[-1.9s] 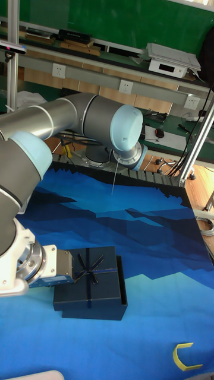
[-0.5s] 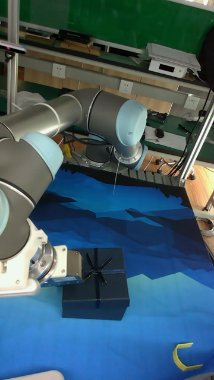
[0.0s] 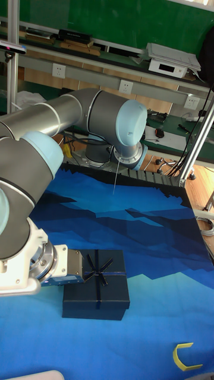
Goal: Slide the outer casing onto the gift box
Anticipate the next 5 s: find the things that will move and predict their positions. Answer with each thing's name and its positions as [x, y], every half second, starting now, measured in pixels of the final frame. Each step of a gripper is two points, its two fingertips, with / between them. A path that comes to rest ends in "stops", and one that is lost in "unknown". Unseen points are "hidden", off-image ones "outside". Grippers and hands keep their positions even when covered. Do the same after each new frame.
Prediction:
robot gripper: [63, 275]/[67, 275] [64, 274]/[68, 274] [65, 274]/[69, 274] [65, 274]/[69, 274] [65, 275]/[69, 275] [61, 273]/[65, 273] [57, 270]/[61, 270] [62, 278]/[67, 278] [68, 285]/[73, 285] [74, 293]/[79, 293] [75, 294]/[79, 294]

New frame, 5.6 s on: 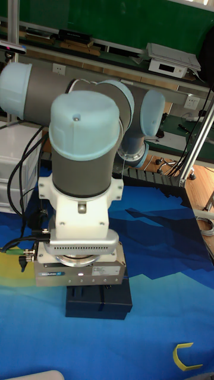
robot gripper: [75, 295]/[80, 296] [85, 306]/[90, 306] [93, 313]/[98, 314] [89, 305]/[94, 306] [85, 297]/[90, 297] [86, 293]/[91, 294] [87, 293]/[92, 294] [86, 299]/[91, 299] [85, 304]/[90, 305] [82, 308]/[87, 309] [78, 312]/[83, 312]

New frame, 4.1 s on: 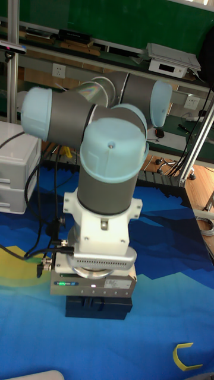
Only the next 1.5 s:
robot gripper: [85, 306]/[90, 306] [81, 309]/[86, 310] [77, 313]/[82, 313] [80, 302]/[85, 303]

